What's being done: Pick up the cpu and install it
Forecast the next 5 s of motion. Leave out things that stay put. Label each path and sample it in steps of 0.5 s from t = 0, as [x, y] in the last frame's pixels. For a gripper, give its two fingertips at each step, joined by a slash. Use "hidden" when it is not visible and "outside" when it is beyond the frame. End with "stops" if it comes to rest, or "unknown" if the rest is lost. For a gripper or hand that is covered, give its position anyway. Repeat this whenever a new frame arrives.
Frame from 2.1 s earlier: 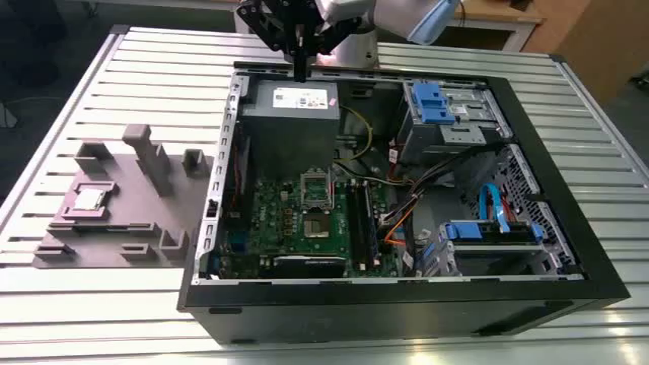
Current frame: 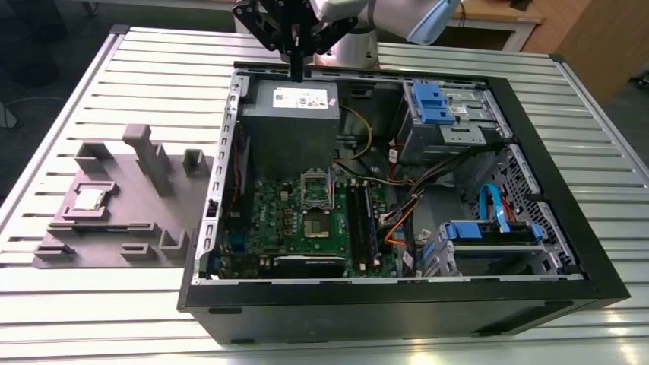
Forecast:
gripper: [298, 82]/[298, 82] [297, 82]/[297, 82] [297, 82]/[296, 82] [296, 82]/[296, 82] [296, 82]/[296, 82] [292, 82]/[292, 82] [283, 82]/[283, 82] [275, 82]/[275, 82] [268, 82]/[267, 82] [260, 82]/[260, 82] [254, 82]/[253, 82]

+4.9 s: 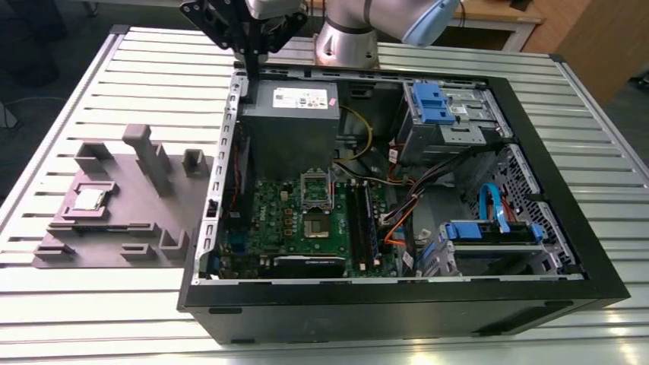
gripper: [255, 82]/[255, 82] [249, 82]/[248, 82] [244, 82]/[244, 82] [242, 82]/[242, 82] [242, 82]/[242, 82] [240, 82]/[239, 82] [233, 82]/[232, 82] [223, 82]/[223, 82] [217, 82]/[217, 82] stops

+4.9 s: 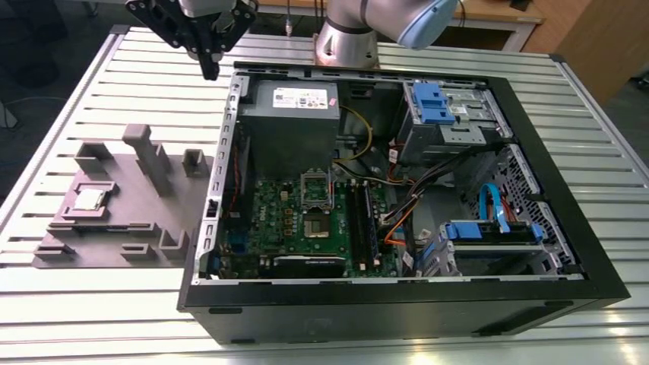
gripper: [213, 82]/[213, 82] [212, 82]/[212, 82] [210, 82]/[210, 82] [209, 82]/[209, 82] [206, 82]/[206, 82] [203, 82]/[203, 82] [201, 82]/[200, 82] [198, 82]/[198, 82] stops

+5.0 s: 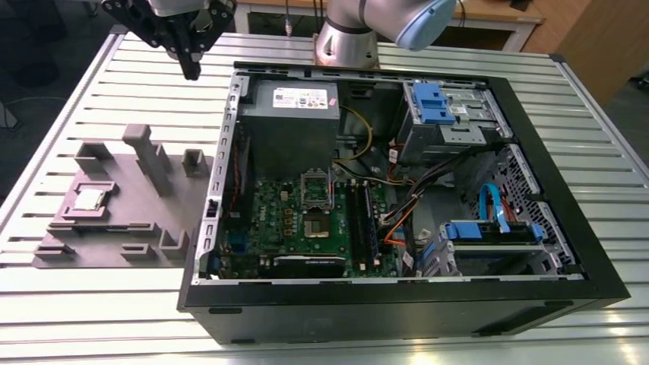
gripper: [194, 82]/[194, 82] [194, 83]/[194, 83] [194, 83]/[194, 83] [191, 83]/[191, 83] [183, 83]/[183, 83] [177, 83]/[176, 83] [172, 84]/[172, 84] [170, 84]/[170, 84] [169, 84]/[169, 84] [166, 84]/[166, 84] [163, 84]/[163, 84]

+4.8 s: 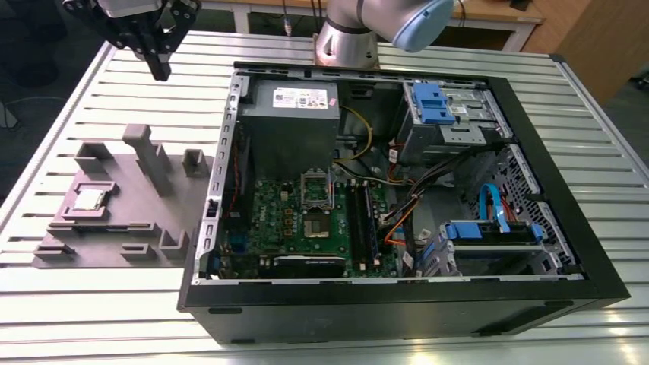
gripper: [164, 84]/[164, 84] [162, 84]/[162, 84] [160, 85]/[160, 85] [159, 85]/[159, 85] [158, 85]/[158, 85] [157, 85]/[157, 85] [155, 85]/[155, 85] [154, 86]/[154, 86] stops

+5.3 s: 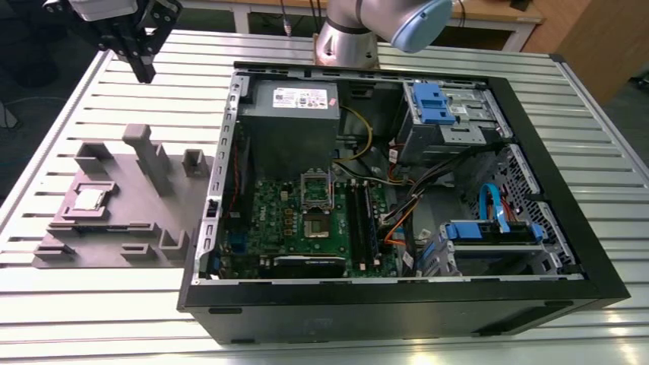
gripper: [149, 86]/[149, 86] [147, 87]/[147, 87] [146, 87]/[146, 87] [145, 87]/[145, 87] [144, 87]/[143, 87] [142, 87]/[142, 87] [141, 88]/[141, 88] [136, 89]/[136, 89] [132, 90]/[131, 90] [128, 90]/[128, 90] [125, 91]/[125, 91]

